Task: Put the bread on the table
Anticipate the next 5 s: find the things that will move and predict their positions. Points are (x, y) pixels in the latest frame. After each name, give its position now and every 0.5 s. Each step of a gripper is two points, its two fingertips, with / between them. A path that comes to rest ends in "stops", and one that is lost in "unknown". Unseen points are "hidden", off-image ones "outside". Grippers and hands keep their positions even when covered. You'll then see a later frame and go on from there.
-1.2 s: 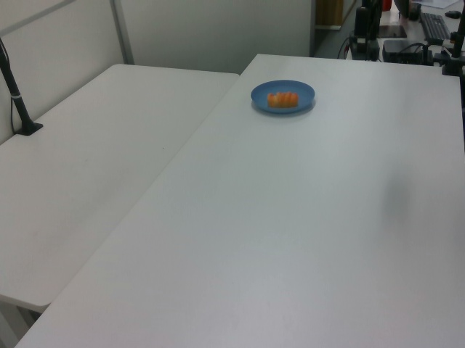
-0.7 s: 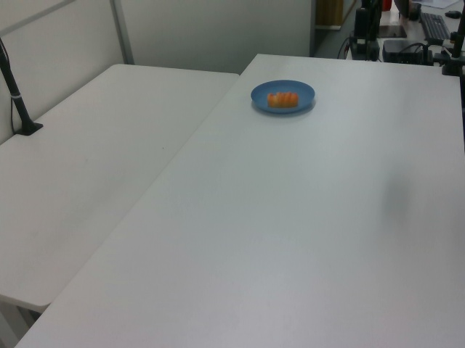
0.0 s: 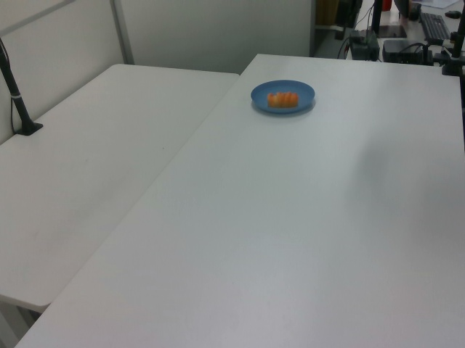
orange bread loaf: (283, 100) (283, 100) (283, 100) (283, 100) (282, 100) (282, 97) (282, 86) (287, 72) (305, 89) (335, 134) (347, 186)
gripper: (349, 28)/(339, 39) (324, 32)/(314, 46) (309, 57)/(299, 72) (298, 83)/(288, 97) (295, 88)/(286, 101) (290, 92)/(285, 100) (286, 81)/(284, 84) (295, 63)/(292, 66) (306, 78)/(304, 82) (339, 127)/(337, 131) (350, 177)/(349, 183)

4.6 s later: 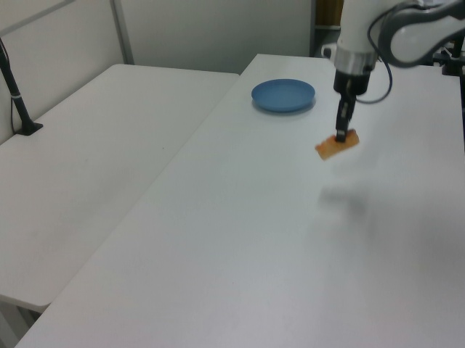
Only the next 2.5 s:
orange bread loaf: (337, 145) (348, 192) (346, 203) (344, 211) stops
gripper: (341, 135)/(339, 139) (351, 181)/(350, 187) (353, 201)/(351, 214) (357, 185)/(355, 208) (345, 118)/(336, 136) (359, 54)/(350, 67)

